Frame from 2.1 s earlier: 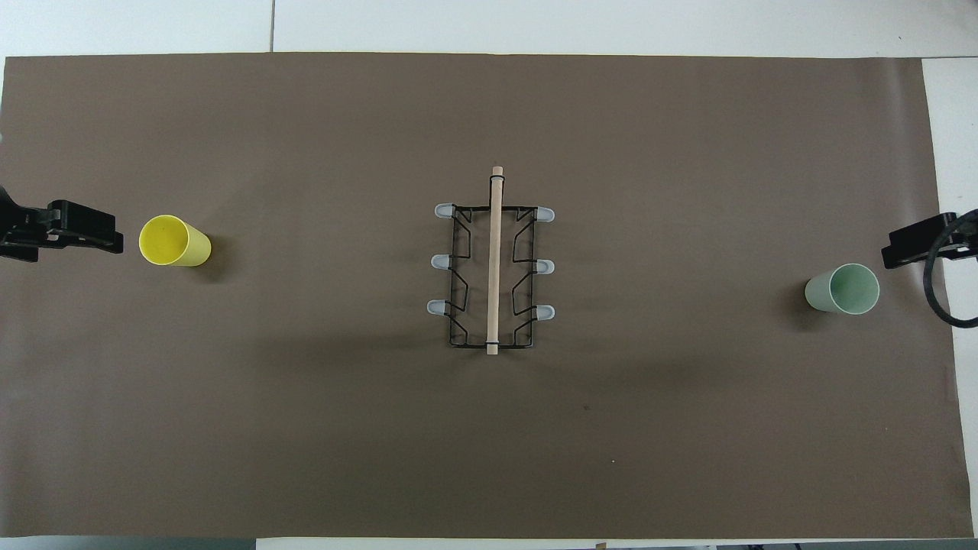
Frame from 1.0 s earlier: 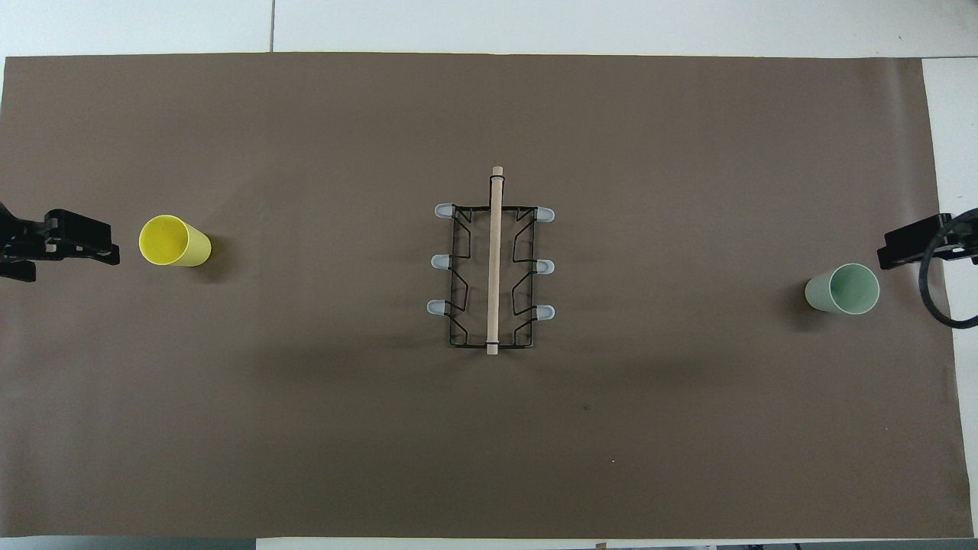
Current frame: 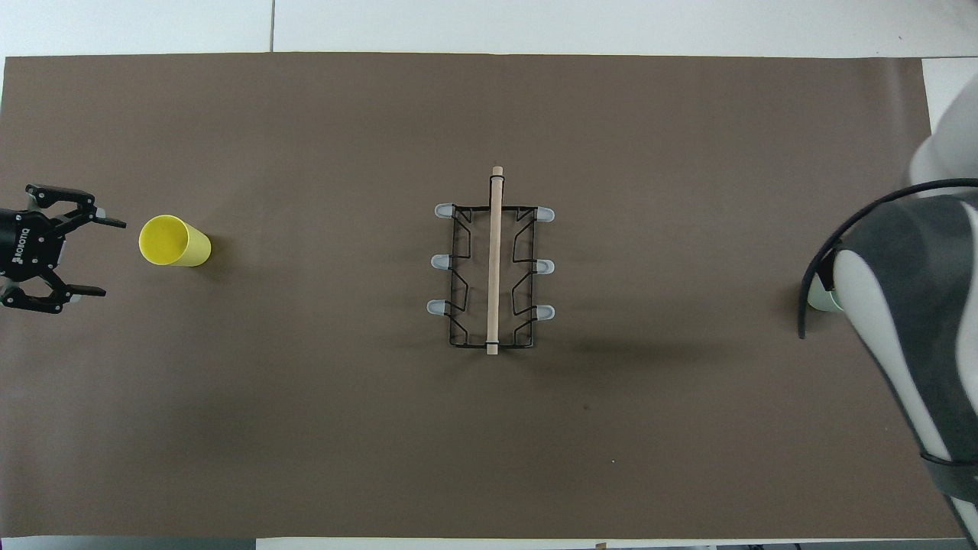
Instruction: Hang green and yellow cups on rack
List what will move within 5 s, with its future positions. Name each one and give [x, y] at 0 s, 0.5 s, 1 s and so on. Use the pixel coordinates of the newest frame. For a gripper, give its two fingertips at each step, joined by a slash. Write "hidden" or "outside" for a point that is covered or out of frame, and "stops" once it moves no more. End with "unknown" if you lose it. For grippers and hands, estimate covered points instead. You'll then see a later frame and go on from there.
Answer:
yellow cup: [174, 241] [174, 241] [174, 241] [174, 241] [179, 237] [173, 210] [184, 195] [286, 216] hidden [391, 290] [407, 298]
pale green cup: [844, 289] hidden [844, 289] [844, 289] [844, 289] [844, 289] [844, 289] [846, 289] [855, 289] [878, 272] hidden
robot's left gripper: [117, 225]/[99, 288] [116, 217]/[121, 275] [123, 231]/[139, 280] [171, 227]/[189, 274] [183, 218]/[203, 263] [190, 206]/[204, 236] [179, 178]/[188, 215] [283, 191]/[274, 229] [347, 227]/[332, 264] [380, 259]/[361, 296] [398, 271]/[378, 305]
robot's right gripper: [924, 260]/[840, 284] [881, 258]/[831, 309] [810, 253]/[789, 312] [771, 249]/[777, 305] [784, 268]/[799, 321] [803, 262]/[820, 314] [823, 260]/[839, 312] [838, 259]/[854, 312] [849, 265]/[859, 303] [869, 243]/[870, 285] [944, 241]/[923, 283]

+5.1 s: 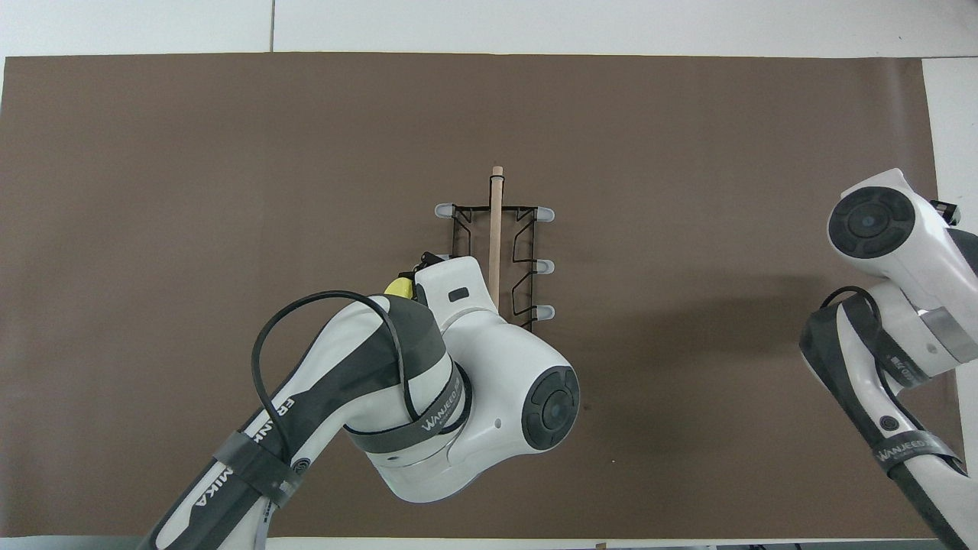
yellow cup: [410, 299] [425, 306] [434, 309] hidden [445, 312] stops
pale green cup: hidden [898, 256] [898, 259] [844, 269] [749, 258] [646, 260] [575, 278] [541, 286] [533, 289] stops
robot's left gripper: [401, 273]/[381, 307] [419, 279]/[398, 312] [438, 267]/[406, 323] [375, 238]/[330, 290] [258, 234]/[189, 263] [172, 219]/[99, 240] [117, 227]/[35, 242] [108, 239]/[27, 251] stops
robot's right gripper: [943, 241]/[921, 283] [936, 249]/[904, 284] [930, 247]/[899, 281] [850, 267]/[831, 298] [735, 251]/[727, 278] [604, 257]/[601, 290] [555, 263]/[548, 304] [520, 269]/[510, 307] [523, 273]/[512, 313] stops

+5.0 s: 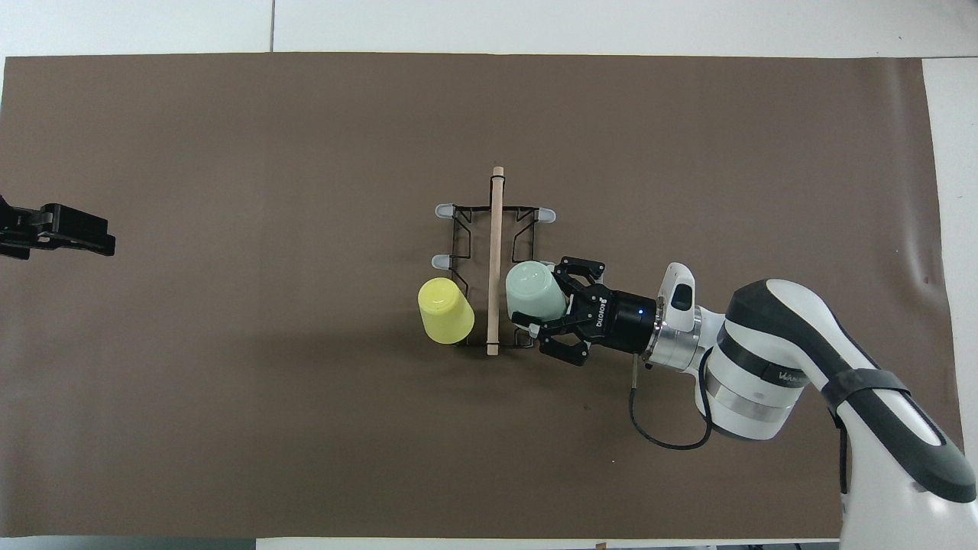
pale green cup: [535, 292] [535, 290] [539, 294] [543, 307] [544, 316] [543, 322] [541, 324] [541, 322] [539, 315] stops
robot's right gripper: [524, 275]/[514, 315] [524, 273]/[513, 314] [529, 275]/[517, 315] [533, 289]/[521, 328] [534, 299]/[523, 337] [534, 301]/[523, 339] [530, 304]/[518, 341] [534, 300]/[520, 347] [569, 279]/[554, 332] [644, 275]/[636, 330] [737, 238]/[734, 292]

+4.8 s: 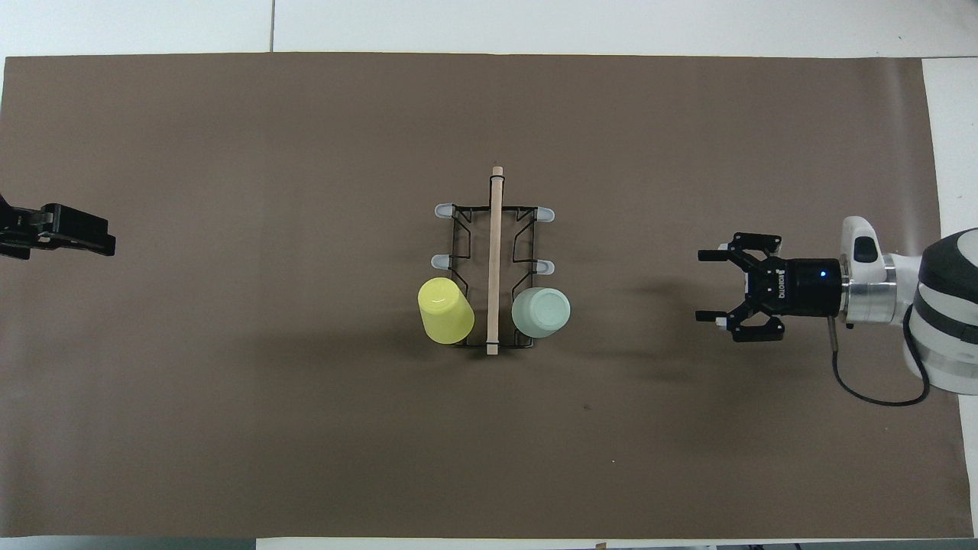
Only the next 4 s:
robot's right gripper: [694, 259]/[692, 314] [785, 219]/[773, 270] [863, 208]/[824, 247] [945, 218]/[876, 245] [949, 265]/[871, 278] [964, 258]/[880, 262] [965, 268]/[882, 271] [972, 270]/[887, 273] outside/[895, 258]

